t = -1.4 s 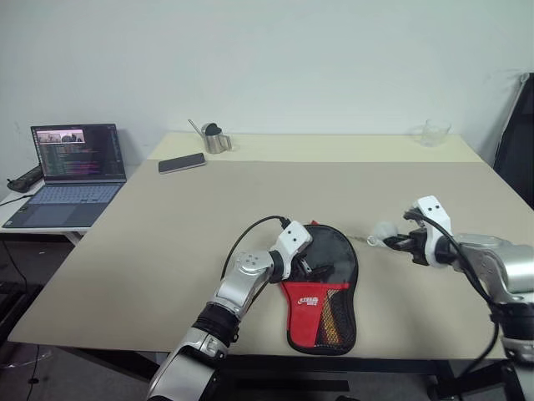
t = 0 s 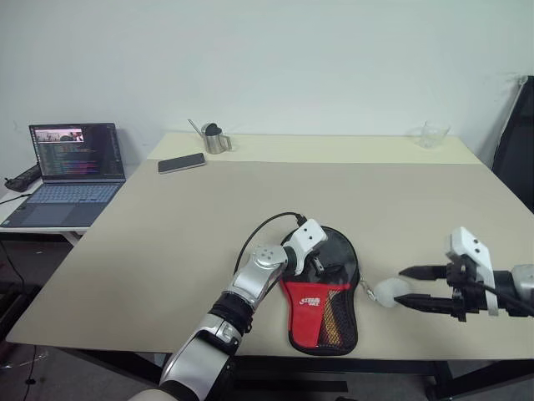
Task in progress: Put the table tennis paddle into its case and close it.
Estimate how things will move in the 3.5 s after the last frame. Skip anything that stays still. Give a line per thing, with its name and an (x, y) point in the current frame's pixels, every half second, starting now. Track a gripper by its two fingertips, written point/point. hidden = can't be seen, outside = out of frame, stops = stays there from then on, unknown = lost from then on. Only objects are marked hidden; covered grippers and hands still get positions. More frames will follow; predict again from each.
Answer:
white plush zipper charm: (392, 292) (389, 296) (389, 297) (396, 329) (400, 379) (397, 367) (395, 340) (401, 348)
left gripper: (340, 266)/(343, 268) (340, 265)/(343, 268) (341, 266)/(343, 268) (345, 264)/(347, 266) (346, 261)/(349, 263) (344, 259)/(346, 261) (335, 256)/(338, 258) (260, 213)/(272, 239)
right gripper: (398, 273)/(393, 299) (398, 268)/(391, 294) (392, 282)/(388, 302) (398, 319)/(397, 339) (404, 368)/(402, 387) (397, 354)/(398, 379) (385, 297)/(394, 338) (405, 228)/(404, 259)

